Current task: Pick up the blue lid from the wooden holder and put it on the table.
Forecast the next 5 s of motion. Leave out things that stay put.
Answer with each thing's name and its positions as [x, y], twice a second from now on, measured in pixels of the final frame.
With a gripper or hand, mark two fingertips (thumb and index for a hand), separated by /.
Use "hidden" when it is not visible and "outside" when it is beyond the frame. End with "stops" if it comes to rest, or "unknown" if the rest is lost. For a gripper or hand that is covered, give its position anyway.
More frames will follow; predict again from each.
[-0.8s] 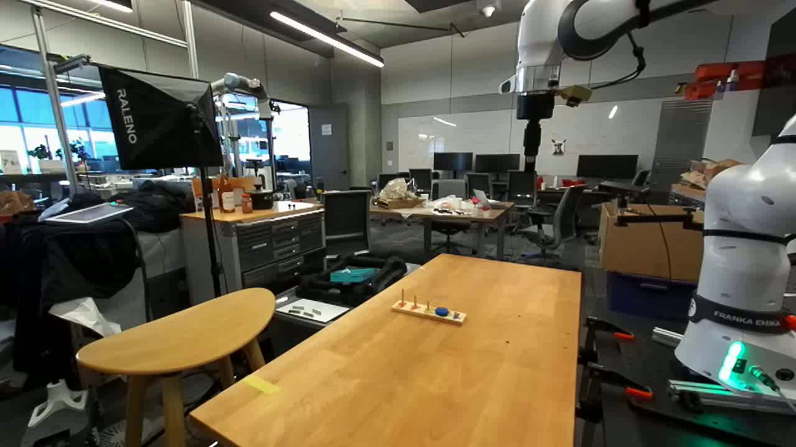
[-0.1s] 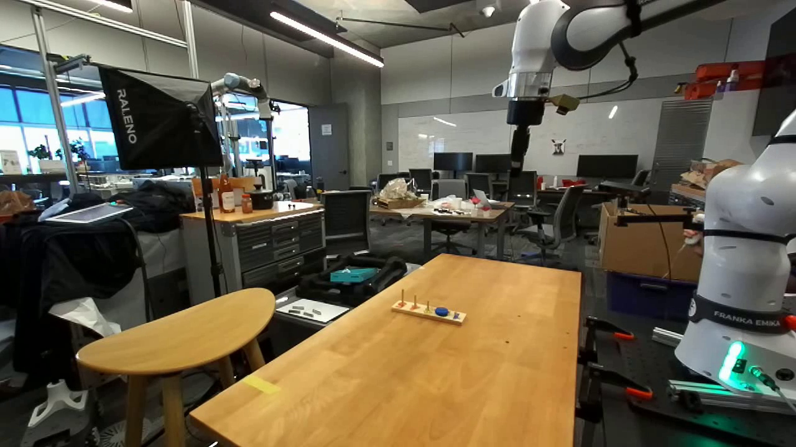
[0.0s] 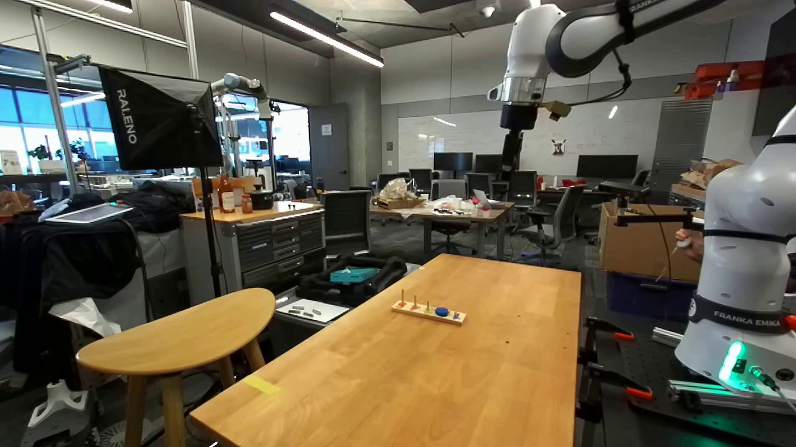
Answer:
blue round lid: [442, 312] [442, 312] [442, 312] [442, 312] [442, 312] [442, 312] [442, 312] [442, 312] [442, 311] [439, 306] [437, 288]
human hand: [685, 237]/[678, 246] [676, 215]/[667, 223] [667, 198]/[657, 204] [658, 210]/[649, 216] [644, 222]/[635, 229] [634, 224]/[624, 231] [629, 227]/[619, 233] [628, 231]/[619, 237] [631, 227]/[622, 234] [642, 210]/[632, 216] [649, 215]/[639, 223]
gripper: [510, 173]/[506, 181] [470, 226]/[457, 234] [465, 259]/[450, 270] [469, 266]/[454, 278] [472, 280]/[457, 292] [461, 289]/[444, 299] [454, 296]/[436, 305] [454, 303]/[436, 313] [448, 309]/[439, 314] [447, 308]/[438, 313] [437, 287]/[428, 291]

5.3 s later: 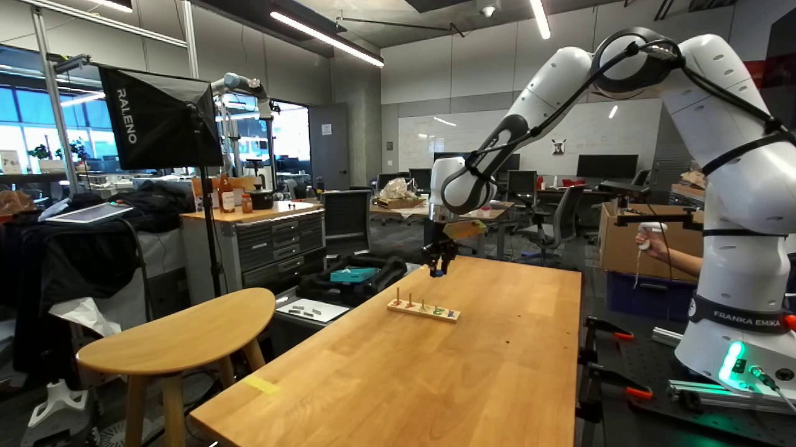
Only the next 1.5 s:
blue round lid: [438, 273] [455, 286] [458, 294] [458, 296]
human hand: [648, 232]/[639, 243] [637, 251]/[630, 261] [660, 204]/[649, 211] [693, 174]/[683, 180]
gripper: [443, 274]/[434, 277] [461, 284]/[452, 288] [464, 293]/[451, 299] [459, 262]/[441, 271]

